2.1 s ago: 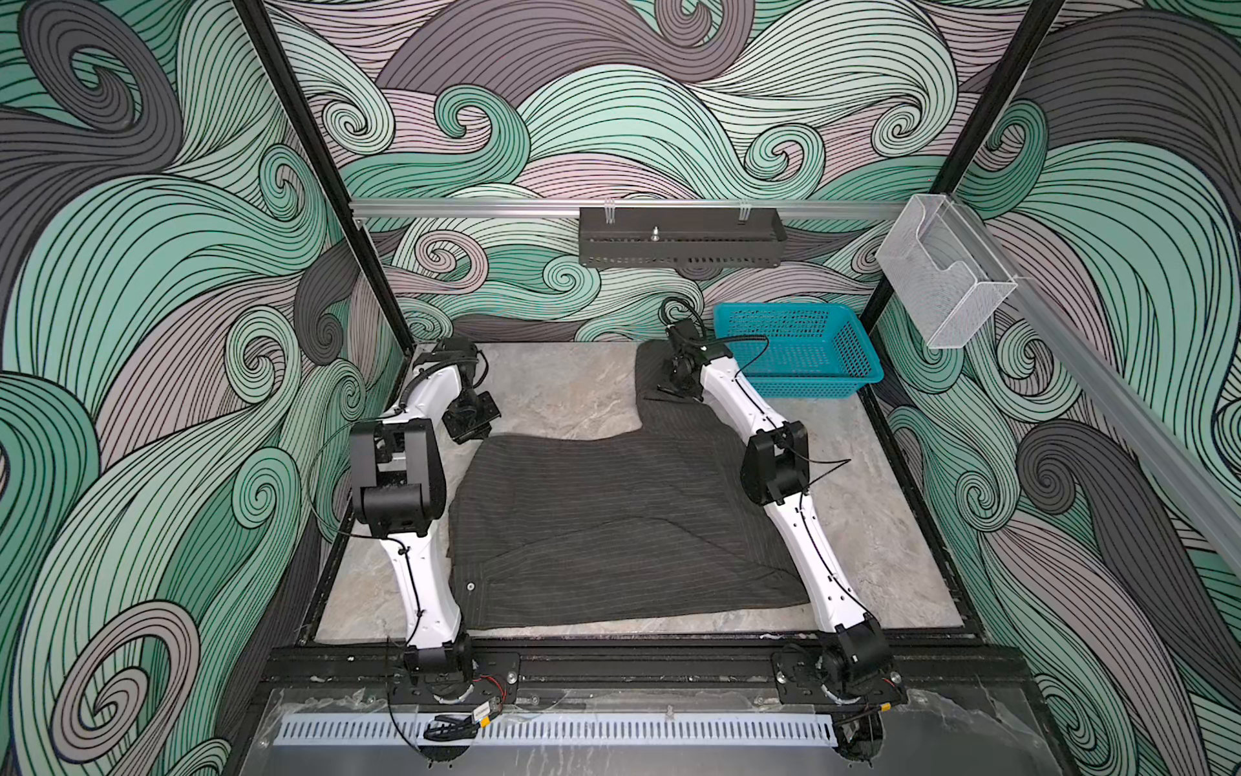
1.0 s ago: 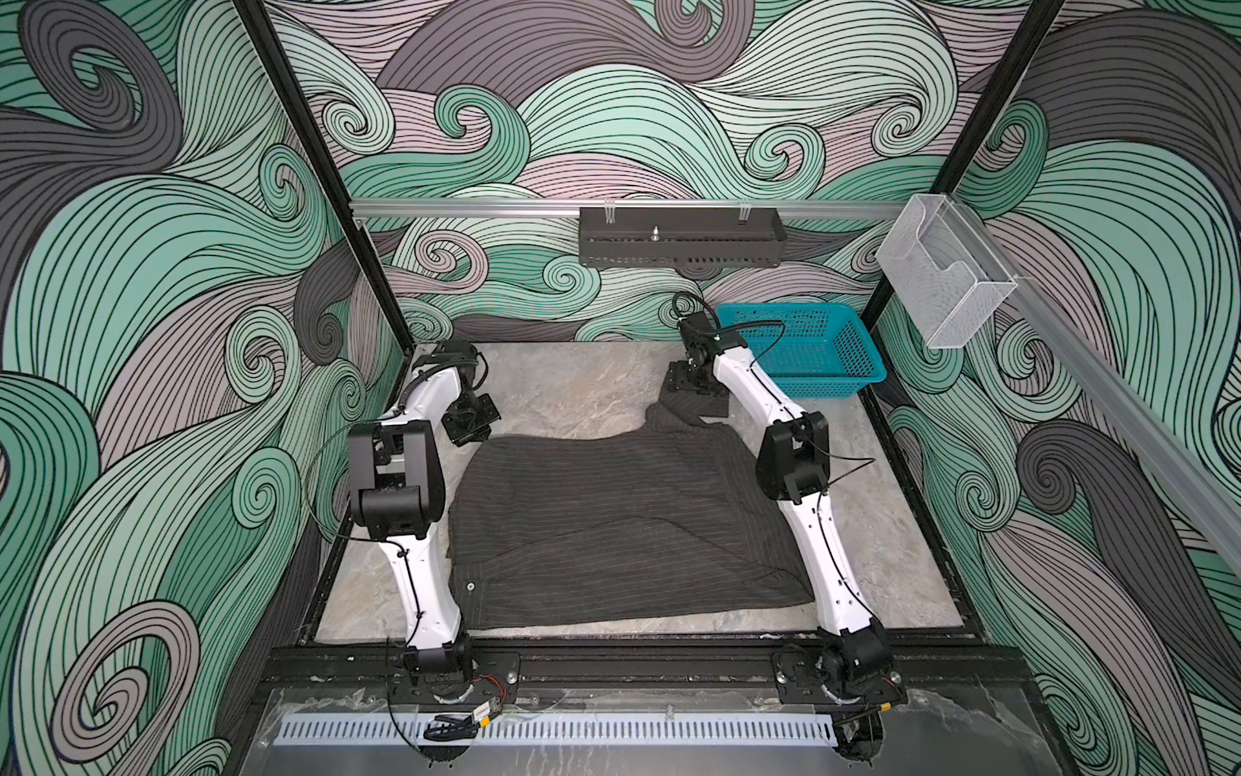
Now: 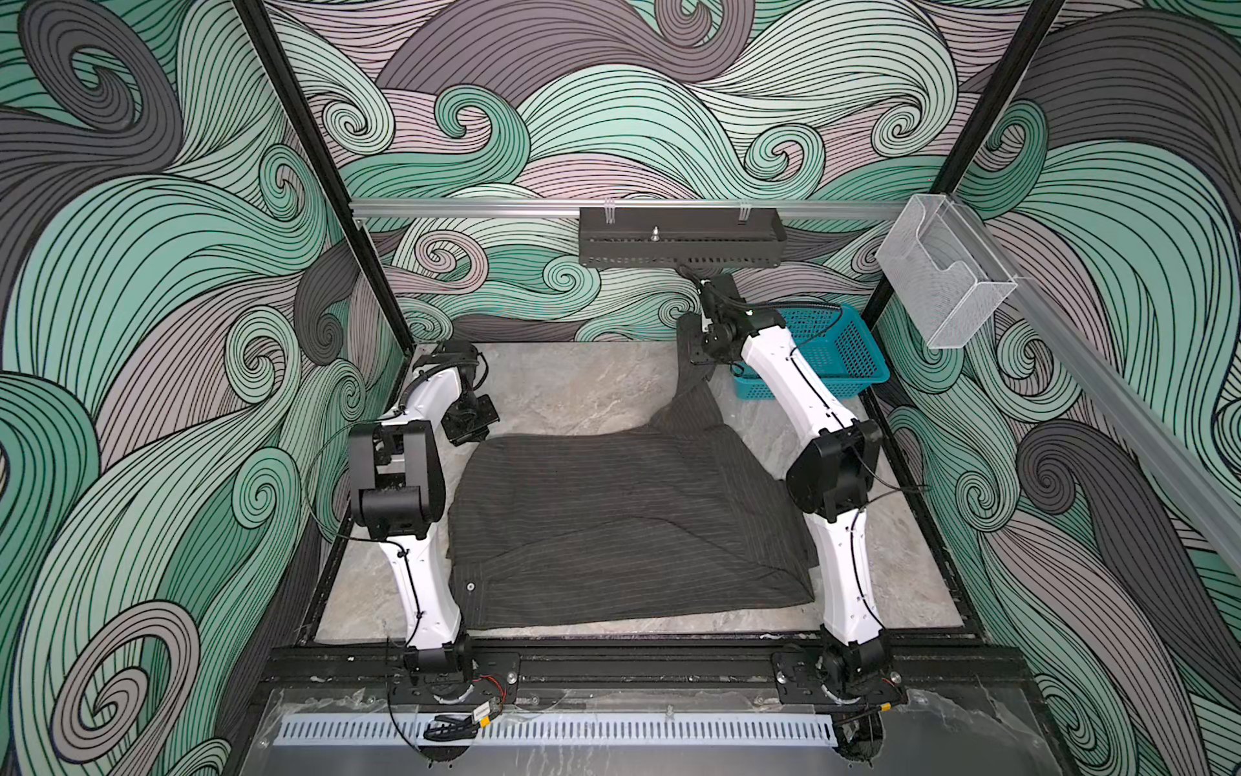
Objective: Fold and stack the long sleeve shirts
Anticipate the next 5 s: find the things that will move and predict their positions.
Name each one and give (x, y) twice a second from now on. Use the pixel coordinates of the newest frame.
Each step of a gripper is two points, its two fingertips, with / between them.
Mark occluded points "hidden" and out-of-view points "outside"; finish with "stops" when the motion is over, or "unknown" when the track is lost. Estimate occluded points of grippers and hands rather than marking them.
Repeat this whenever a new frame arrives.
dark pinstriped long sleeve shirt: (632, 516) (628, 530) (633, 543) (636, 553) (636, 555) (636, 555) (636, 555) (636, 549) (638, 526) stops
left gripper: (479, 438)/(487, 435) (467, 458)/(475, 454) (471, 491)/(478, 487) (473, 523)/(481, 519) (475, 540)/(483, 536) (474, 536)/(485, 530) (471, 541)/(494, 524) (483, 535)/(491, 532) (489, 481)/(496, 477) (479, 508)/(504, 493) (477, 460)/(485, 456)
right gripper: (698, 341)/(704, 347) (712, 398)/(717, 404) (742, 443)/(747, 449) (766, 483)/(769, 489) (764, 504)/(768, 510) (762, 519)/(766, 528) (750, 516)/(758, 541) (754, 493)/(762, 497) (756, 502)/(764, 506) (766, 510)/(774, 514) (772, 512)/(779, 516)

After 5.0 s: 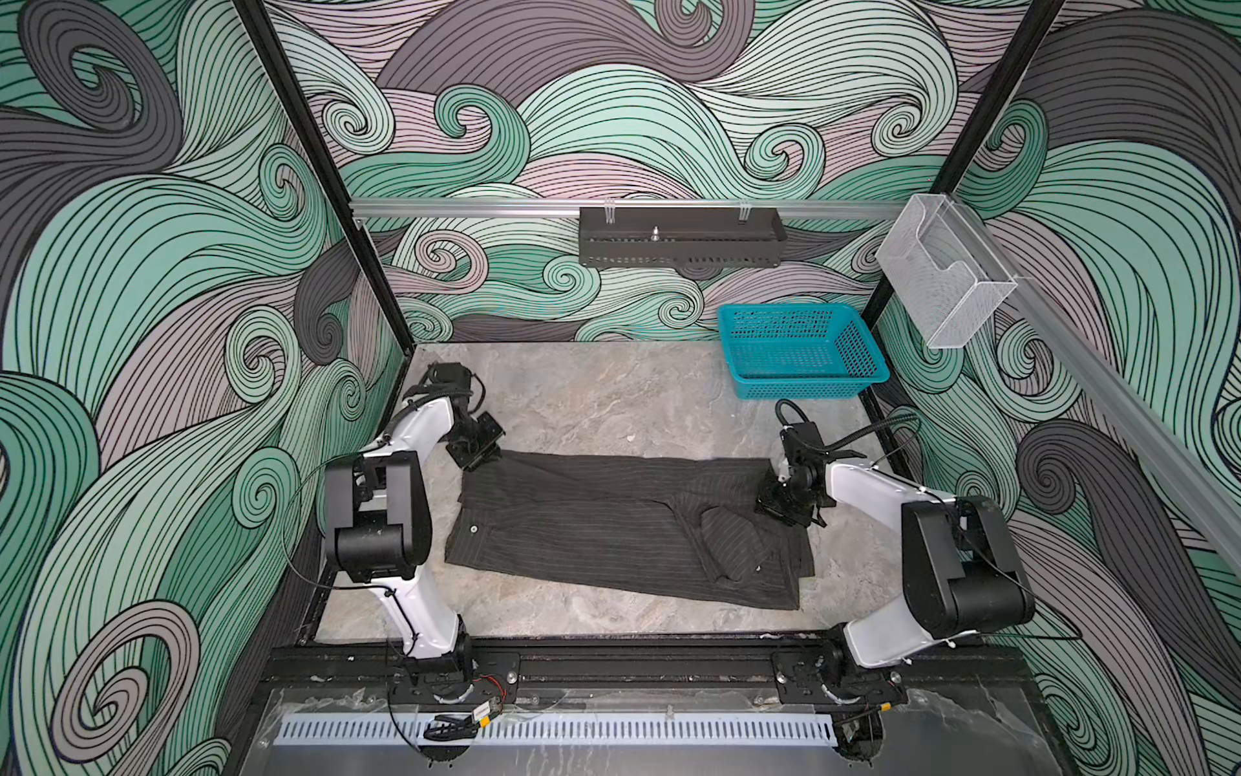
left gripper: (477, 460)/(485, 456) (474, 471)/(487, 463) (472, 490)/(495, 476) (485, 498)/(512, 481) (491, 516)/(519, 499) (488, 514)/(515, 496) (482, 514)/(509, 495) (514, 522)/(539, 506) (504, 522)/(529, 506) (494, 522)/(518, 505) (497, 504)/(517, 486)
right gripper: (772, 512)/(779, 516) (772, 512)/(779, 516) (769, 508)/(782, 516) (761, 525)/(779, 541) (714, 533)/(733, 554) (648, 513)/(669, 537) (647, 557)/(665, 572) (646, 522)/(661, 539) (635, 513)/(647, 526) (625, 504)/(634, 512) (660, 459)/(666, 466)

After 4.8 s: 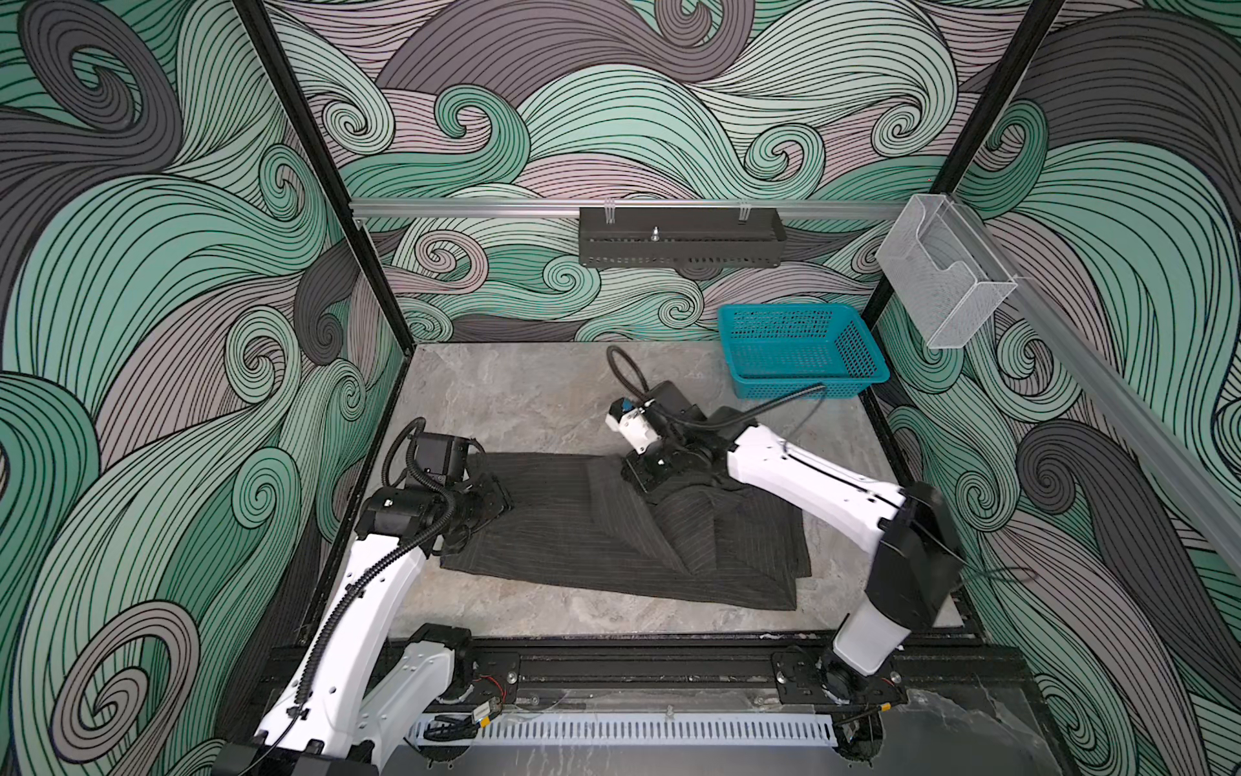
left gripper: (489, 520)/(512, 502) (510, 481)/(525, 462) (489, 444)/(500, 429) (498, 475)/(514, 460) (560, 518)/(572, 503) (578, 524)/(587, 512) (583, 502)/(588, 495) (582, 453)/(585, 446) (563, 433)/(563, 427) (579, 456)/(579, 450) (626, 496)/(626, 490)
right gripper: (630, 479)/(638, 485) (704, 429)/(708, 436) (634, 549)/(642, 553) (655, 596)/(677, 605) (679, 508)/(691, 530) (713, 508)/(726, 528) (728, 505)/(741, 523) (740, 500)/(752, 517) (744, 511)/(756, 523) (747, 495)/(759, 508) (731, 442)/(746, 455)

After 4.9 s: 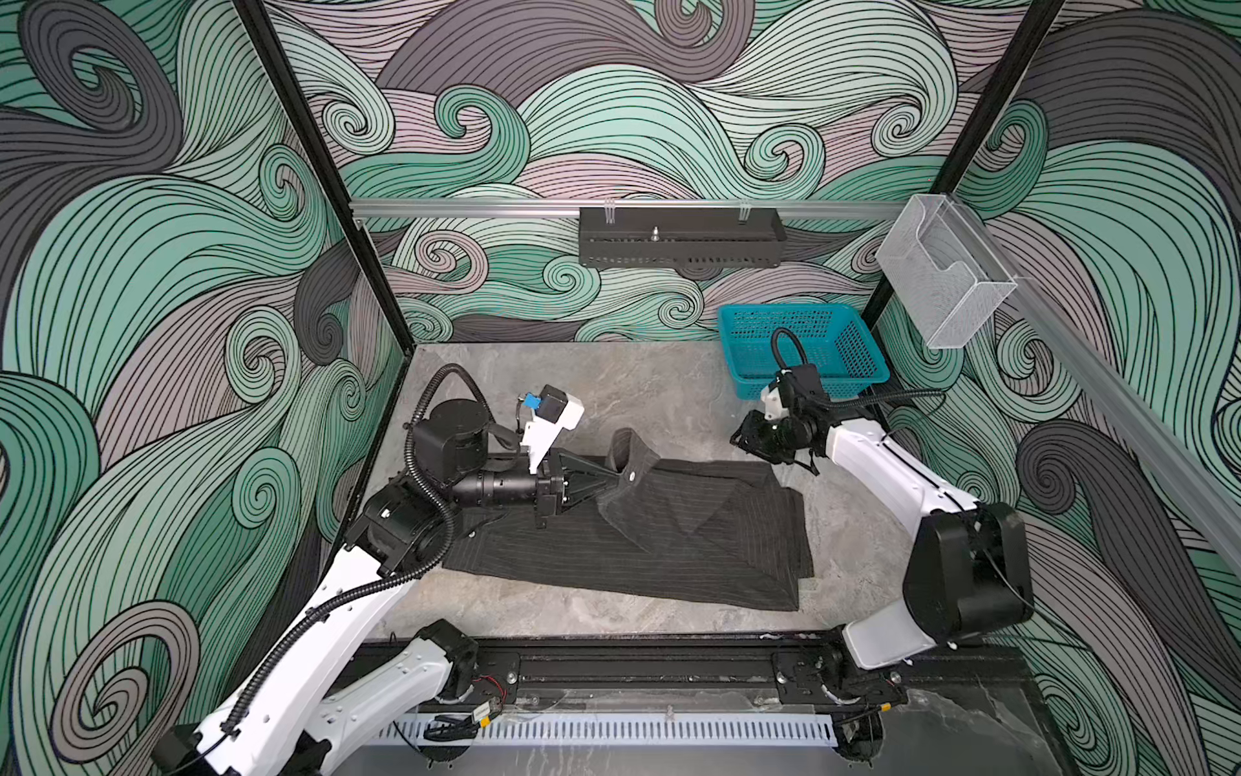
left gripper: (620, 479)/(620, 473) (648, 565)/(650, 559) (645, 555)/(647, 549) (645, 545)/(647, 539) (647, 536)/(649, 530) (645, 529)/(647, 523) (639, 513)/(641, 507) (632, 494)/(632, 489) (613, 464)/(613, 458) (537, 452)/(535, 446) (493, 446)/(489, 442)
right gripper: (733, 440)/(747, 454) (725, 448)/(743, 462) (730, 475)/(748, 488) (736, 496)/(754, 509) (745, 494)/(761, 505) (757, 470)/(767, 477) (763, 476)/(771, 481) (764, 479)/(772, 483) (747, 479)/(754, 483) stops

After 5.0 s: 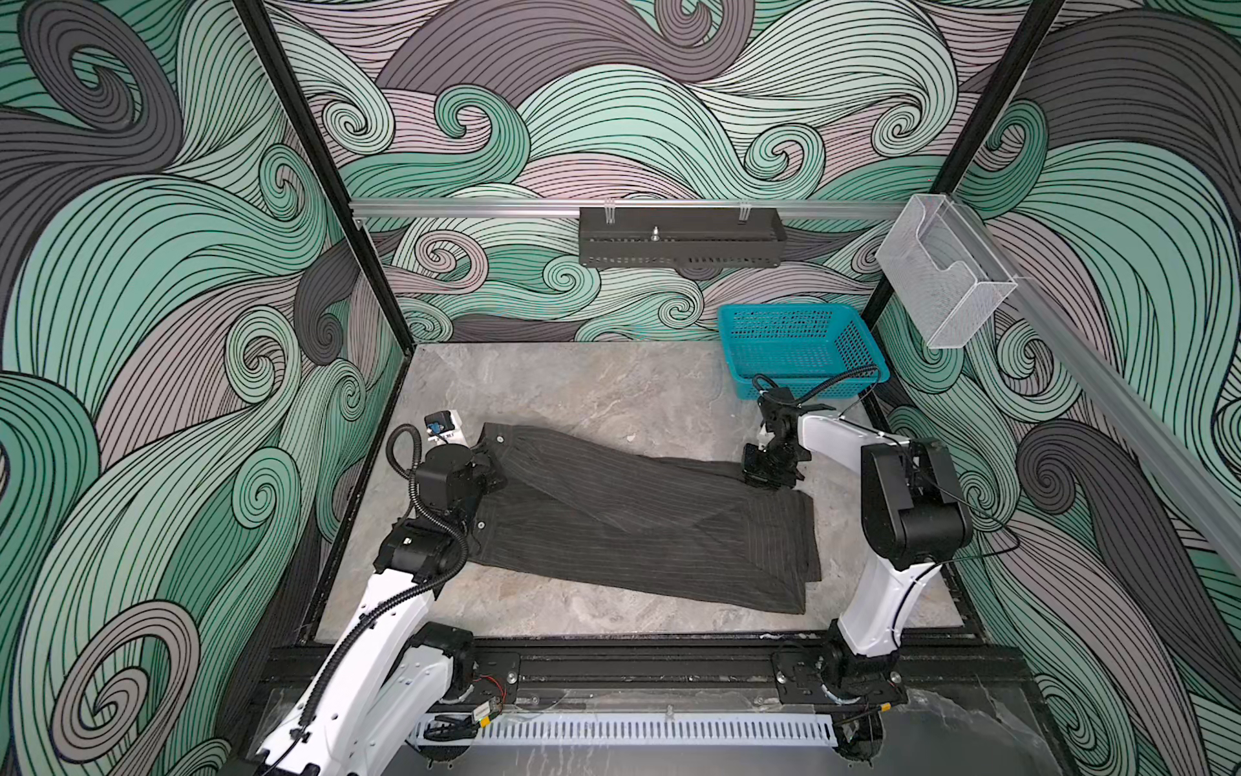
dark pinstriped long sleeve shirt: (640, 520) (640, 522) (640, 524) (640, 524) (640, 524) (622, 512) (591, 510) (587, 511) (590, 509) (622, 496) (633, 497)
left gripper: (493, 446)/(489, 442) (491, 454)/(487, 450) (495, 464)/(487, 457) (500, 464)/(481, 450) (520, 502)/(527, 499) (508, 549)/(516, 543) (512, 584)/(520, 578) (515, 502)/(524, 495) (523, 525)/(530, 519) (586, 530)/(593, 525) (588, 536)/(596, 529)
right gripper: (754, 479)/(762, 483) (752, 471)/(768, 479) (753, 471)/(769, 479) (754, 460)/(772, 470) (752, 539)/(760, 543) (723, 481)/(731, 485) (685, 436)/(692, 440) (703, 454)/(711, 459) (690, 475)/(697, 479) (668, 423)/(675, 427) (676, 399)/(685, 406)

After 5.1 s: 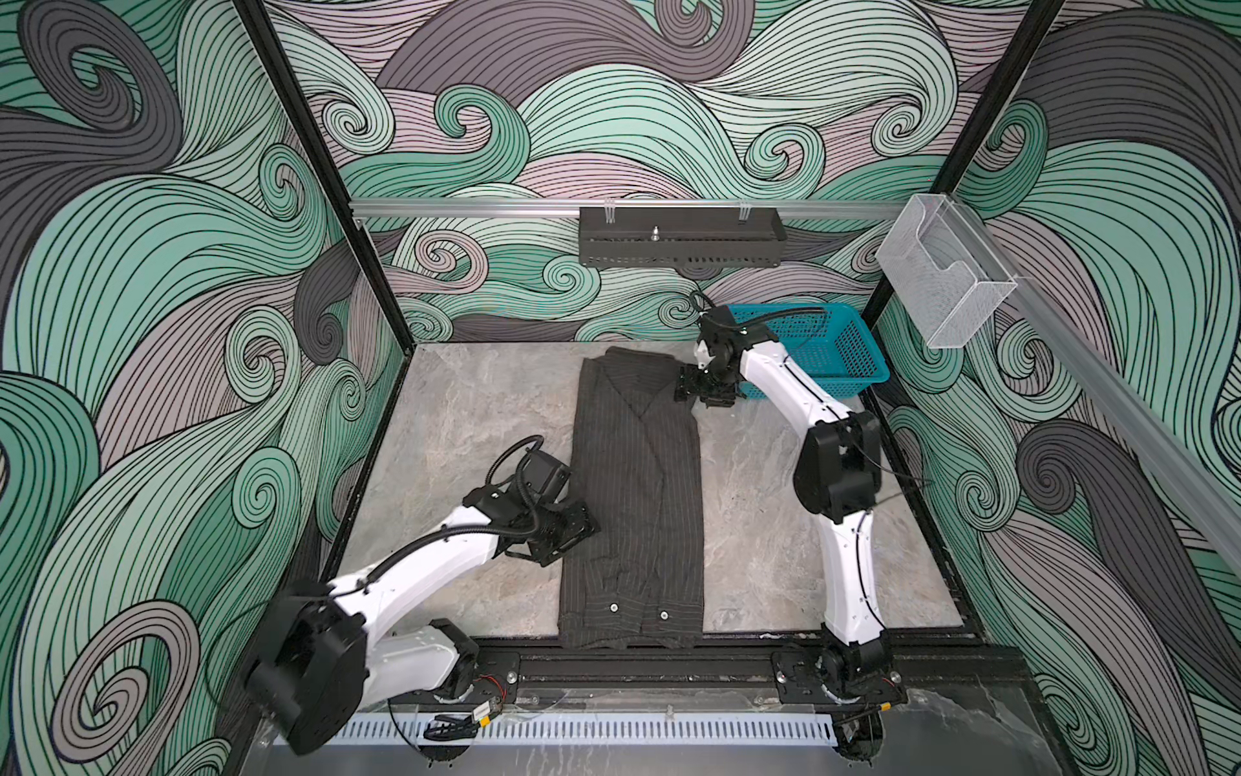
dark pinstriped long sleeve shirt: (634, 499) (634, 499) (634, 499) (634, 500) (636, 513) (638, 494) (638, 475) (638, 457) stops
left gripper: (586, 537)/(593, 530) (555, 601)/(568, 586) (573, 613)/(583, 599) (587, 620)/(593, 611) (591, 641)/(595, 635) (599, 587)/(601, 581) (597, 531)/(600, 525) (592, 480)/(596, 474) (584, 475)/(590, 464) (573, 454)/(589, 433) (615, 506)/(629, 498)
right gripper: (679, 396)/(688, 404) (704, 532)/(712, 549) (695, 596)/(702, 612) (675, 610)/(679, 619) (683, 629)/(687, 635) (688, 587)/(692, 593) (685, 531)/(688, 537) (680, 475)/(684, 481) (684, 462)/(693, 475) (690, 438)/(710, 457) (676, 424)/(692, 434)

